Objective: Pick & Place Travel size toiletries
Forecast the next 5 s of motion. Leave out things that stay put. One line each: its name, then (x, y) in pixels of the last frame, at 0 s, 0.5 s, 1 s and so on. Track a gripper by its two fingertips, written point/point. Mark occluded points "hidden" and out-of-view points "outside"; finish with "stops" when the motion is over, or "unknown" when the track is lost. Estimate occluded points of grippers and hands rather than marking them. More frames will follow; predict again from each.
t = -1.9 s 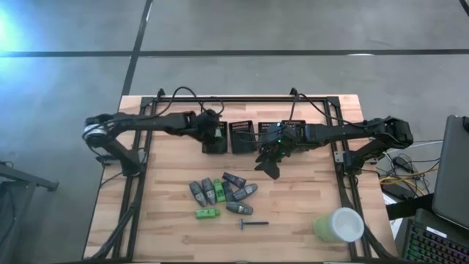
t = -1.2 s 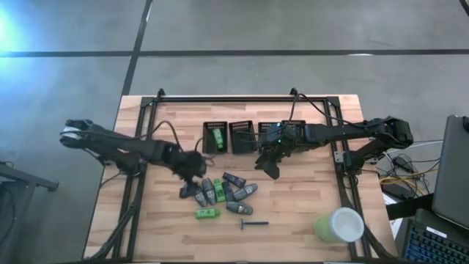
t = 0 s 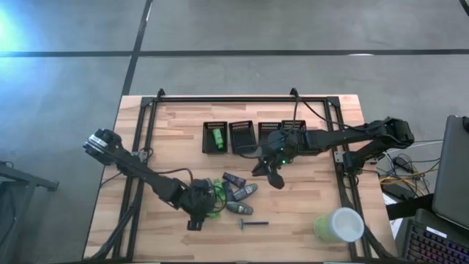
green bottle: (207, 213) (207, 213) (206, 211) (204, 210) (203, 210) (203, 196) (205, 179) (208, 163) (211, 148) (212, 143) (211, 143)
robot's left gripper: (211, 204)/(210, 217) (211, 203)/(209, 216) (209, 203)/(208, 215) (209, 204)/(208, 216) (209, 207)/(209, 215) (213, 202)/(215, 208) (209, 143)/(213, 143) (212, 135)/(216, 135) (213, 136)/(221, 137) (214, 148)/(220, 154) (202, 187)/(201, 198)
robot's right gripper: (253, 176)/(252, 174) (257, 169)/(255, 164) (259, 172)/(257, 165) (259, 168)/(257, 160) (260, 169)/(258, 161) stops

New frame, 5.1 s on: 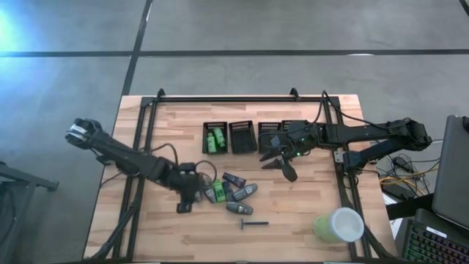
robot's right gripper: (262, 168)/(260, 162) (262, 169)/(260, 161) (263, 174)/(262, 167) (270, 194)/(270, 187) (271, 208)/(271, 201) (264, 225)/(262, 215) (255, 229)/(254, 219) (252, 229)/(252, 221) (256, 227)/(256, 225) (274, 206)/(274, 205) (300, 147)/(301, 147)

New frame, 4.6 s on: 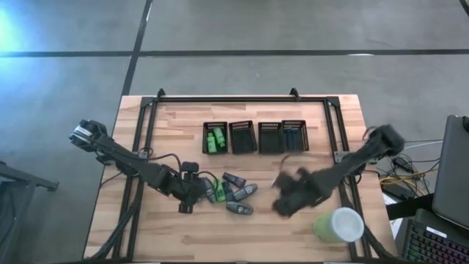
gray roll-on bottle: (208, 190) (208, 190) (208, 190) (208, 190) (209, 191) (209, 193) (211, 196) (212, 198) (211, 199) (210, 199) (215, 189)
robot's left gripper: (202, 184)/(201, 196) (203, 183)/(202, 194) (203, 183)/(202, 195) (203, 186)/(201, 197) (208, 180)/(203, 190) (211, 182)/(203, 190) (212, 189)/(205, 197) (212, 187)/(205, 196) (213, 186)/(203, 198) (214, 192)/(205, 202) (211, 189)/(205, 198)
robot's right gripper: (281, 191)/(282, 191) (300, 141)/(301, 141) (298, 136)/(299, 136) (292, 135)/(299, 134) (283, 140)/(294, 137) (280, 144)/(292, 140) (279, 144)/(292, 140) (279, 144)/(292, 140) (279, 144)/(292, 140) (280, 145)/(293, 141) (278, 150)/(289, 147)

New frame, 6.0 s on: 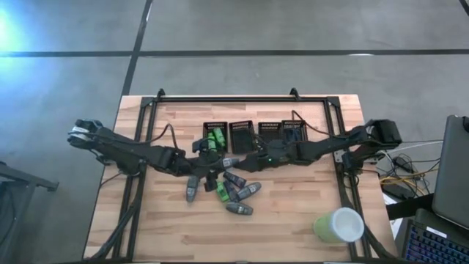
gray roll-on bottle: (192, 188) (192, 188) (192, 188) (192, 188) (192, 188) (192, 188) (194, 187) (196, 186) (198, 184) (226, 150) (239, 143)
gray roll-on bottle: (226, 163) (233, 153) (239, 143) (245, 133) hidden (237, 142) stops
robot's left gripper: (222, 157)/(225, 167) (217, 155)/(222, 164) (232, 141)/(239, 140) (241, 137)/(249, 135) (236, 143)/(247, 147) (189, 168)/(202, 175) (188, 179)/(203, 185) (191, 184)/(204, 191) (201, 178)/(209, 182) (227, 144)/(234, 144) (242, 136)/(249, 135)
robot's right gripper: (234, 166)/(240, 165) (237, 161)/(246, 160) (261, 145)/(272, 144) (264, 147)/(276, 145) (265, 148)/(276, 146) (265, 149)/(277, 146) (265, 150)/(276, 146) (266, 150)/(278, 146) (269, 148)/(279, 145) (271, 145)/(282, 142) (272, 145)/(281, 143)

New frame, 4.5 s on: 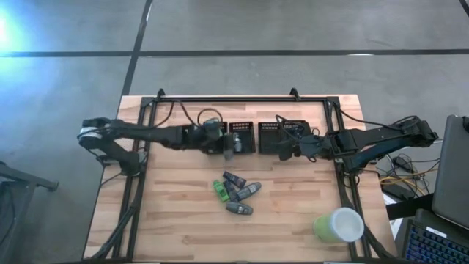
gray roll-on bottle: (228, 147) (239, 143) stops
robot's left gripper: (228, 142)/(235, 141) (243, 135)/(250, 135) (244, 135)/(251, 134) (244, 133)/(251, 133) (245, 133)/(252, 132) (242, 133)/(249, 132) (241, 134)/(254, 132) (245, 144)/(258, 149) (249, 161)/(256, 176) (243, 175)/(249, 191) (242, 180)/(247, 198)
robot's right gripper: (271, 145)/(282, 142) (272, 145)/(281, 143) (271, 145)/(282, 143) (271, 146)/(282, 143) (272, 145)/(281, 142) (271, 148)/(282, 142) (272, 149)/(282, 142) (272, 149)/(281, 141) (272, 151)/(281, 142) (272, 155)/(281, 145) (274, 156)/(282, 146)

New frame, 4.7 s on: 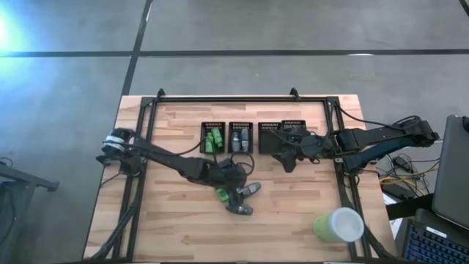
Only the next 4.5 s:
gray roll-on bottle: (249, 191) (249, 191) (249, 191) (249, 191) (249, 191) (249, 191) (249, 190) (244, 163) hidden (240, 139)
robot's left gripper: (243, 177)/(248, 194) (242, 179)/(247, 197) (243, 181)/(248, 199) (246, 186)/(251, 203) (246, 185)/(251, 202) (246, 186)/(251, 198) (247, 187)/(250, 197) (240, 161)/(249, 165) (237, 139)/(246, 141) (233, 137)/(242, 138)
robot's right gripper: (273, 155)/(281, 145) (274, 156)/(282, 145) (276, 157)/(284, 146) (277, 157)/(285, 145) (279, 158)/(287, 145) (281, 159)/(289, 146) (282, 159)/(291, 146) (288, 147)/(297, 135) stops

